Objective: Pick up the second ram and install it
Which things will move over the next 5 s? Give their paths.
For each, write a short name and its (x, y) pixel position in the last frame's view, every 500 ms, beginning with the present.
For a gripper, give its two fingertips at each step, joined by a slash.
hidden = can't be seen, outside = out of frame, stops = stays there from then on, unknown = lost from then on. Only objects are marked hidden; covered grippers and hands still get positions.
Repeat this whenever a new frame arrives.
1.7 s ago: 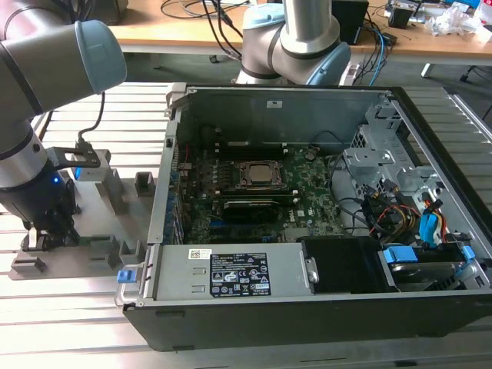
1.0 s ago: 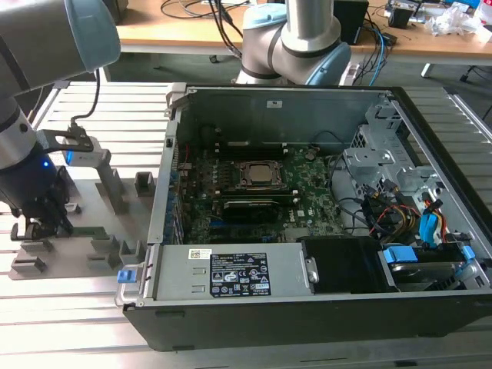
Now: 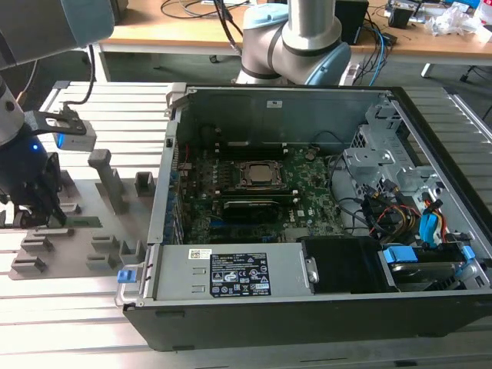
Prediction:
green RAM stick: (52, 223) (50, 220) (48, 216) (42, 208) (37, 200) (32, 190) (36, 181) (39, 172) (43, 163) (54, 157) (86, 156)
gripper: (66, 230)/(65, 232) (64, 227)/(63, 229) (62, 224)/(61, 226) (57, 217)/(56, 219) (52, 211)/(51, 213) (46, 203)/(45, 205) (37, 190)/(36, 192) (25, 175)/(24, 177) (35, 173)/(34, 176) (67, 172)/(66, 174) (87, 169)/(86, 171)

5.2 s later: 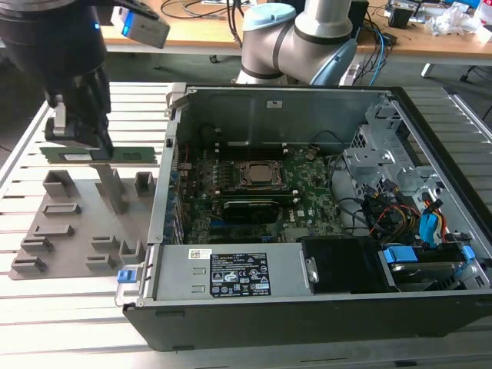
green RAM stick: (98, 155) (115, 155) (134, 154) (157, 154) (181, 152) (205, 150) (228, 148) (245, 146) (259, 142) (262, 144) (262, 148)
gripper: (103, 169)/(102, 171) (127, 168)/(127, 171) (142, 168)/(142, 170) (162, 168)/(162, 170) (188, 166)/(188, 168) (206, 162)/(206, 164) (226, 160)/(226, 162) (249, 155)/(250, 157) (262, 150)/(262, 152) (264, 153)/(264, 155) (263, 156)/(263, 158)

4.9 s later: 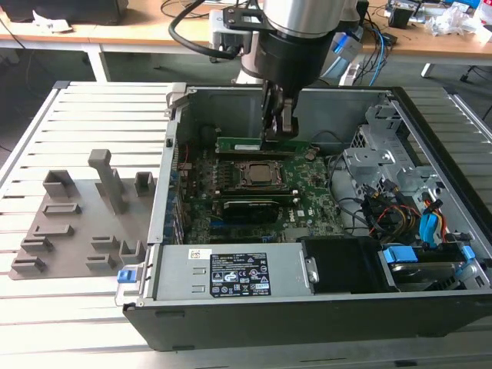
green RAM stick: (262, 147) (261, 151) (261, 154) (261, 156) (261, 156) (261, 160) (260, 165) (260, 169) (259, 173) (259, 176) (259, 179)
gripper: (263, 155)/(263, 157) (263, 159)/(263, 161) (263, 163)/(263, 165) (263, 164)/(263, 166) (263, 164)/(263, 166) (262, 164)/(262, 166) (261, 171)/(262, 172) (261, 176)/(261, 178) (261, 179)/(261, 181) stops

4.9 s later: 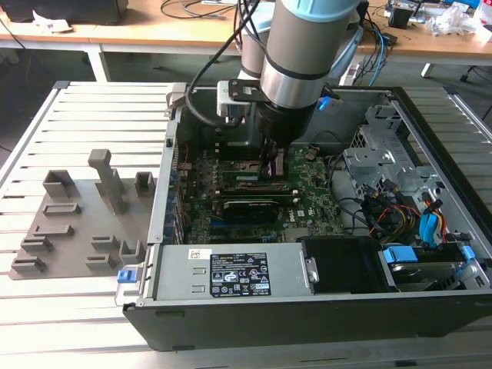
green RAM stick: (259, 178) (259, 183) (259, 186) (260, 188) stops
gripper: (262, 182)/(262, 184) (261, 185)/(261, 187) (261, 190)/(262, 191) (261, 192)/(261, 194) stops

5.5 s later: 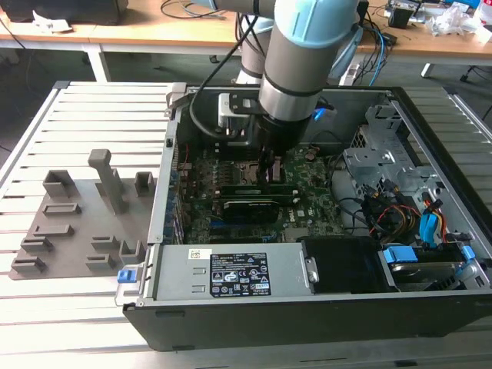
gripper: (260, 184)/(261, 190) (261, 172)/(261, 173) (262, 169)/(262, 169) (262, 169)/(262, 169) (263, 169)/(263, 169) (274, 174)/(274, 174) (280, 180)/(280, 180) (284, 188)/(284, 188) (284, 186)/(284, 186) (276, 189)/(276, 189) (250, 190)/(250, 191)

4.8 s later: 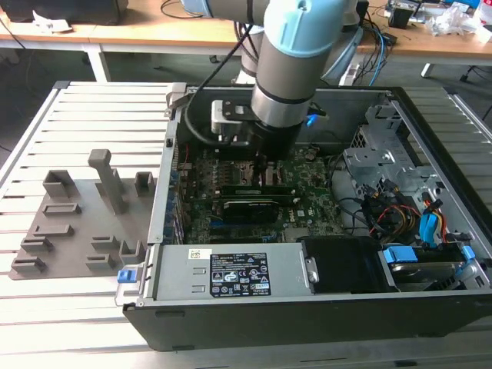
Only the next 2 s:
gripper: (260, 190)/(260, 190) (240, 191)/(240, 191) (235, 192)/(235, 193) (242, 188)/(242, 189) (262, 184)/(262, 184)

